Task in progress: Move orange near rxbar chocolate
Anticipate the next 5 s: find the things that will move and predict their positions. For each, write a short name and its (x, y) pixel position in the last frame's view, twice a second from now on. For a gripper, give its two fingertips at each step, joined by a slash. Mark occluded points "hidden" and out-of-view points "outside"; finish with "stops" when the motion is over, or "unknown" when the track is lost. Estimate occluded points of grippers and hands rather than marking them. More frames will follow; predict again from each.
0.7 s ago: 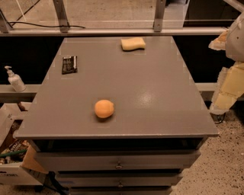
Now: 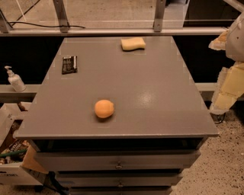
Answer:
orange: (104, 109) (104, 109) (104, 109) (104, 109) (104, 109) (104, 109) (104, 109) (104, 109) (104, 109) (104, 106) (105, 93)
robot gripper with yellow fingers: (217, 112)/(210, 46) (202, 112)/(201, 50) (160, 120)/(167, 66) (143, 120)/(151, 69) (130, 122)/(143, 72) (118, 126)/(135, 76) (106, 132)/(123, 83) (96, 137)/(114, 88) (93, 129)/(106, 94) (91, 116)/(99, 97) (93, 100)/(100, 85)

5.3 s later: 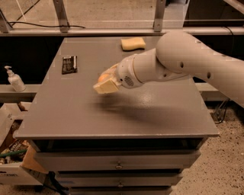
orange: (106, 82) (102, 76) (98, 70) (93, 65) (84, 61) (82, 62) (81, 64) stops
robot gripper with yellow fingers: (95, 88)/(101, 75) (91, 81)/(98, 69) (87, 75)/(94, 62) (82, 69)/(89, 57) (74, 64)/(82, 53) (71, 65)/(79, 54) (71, 67)/(78, 57) (71, 69)/(78, 58) (71, 69)/(78, 59) (69, 72)/(81, 58) (66, 80)/(89, 53)

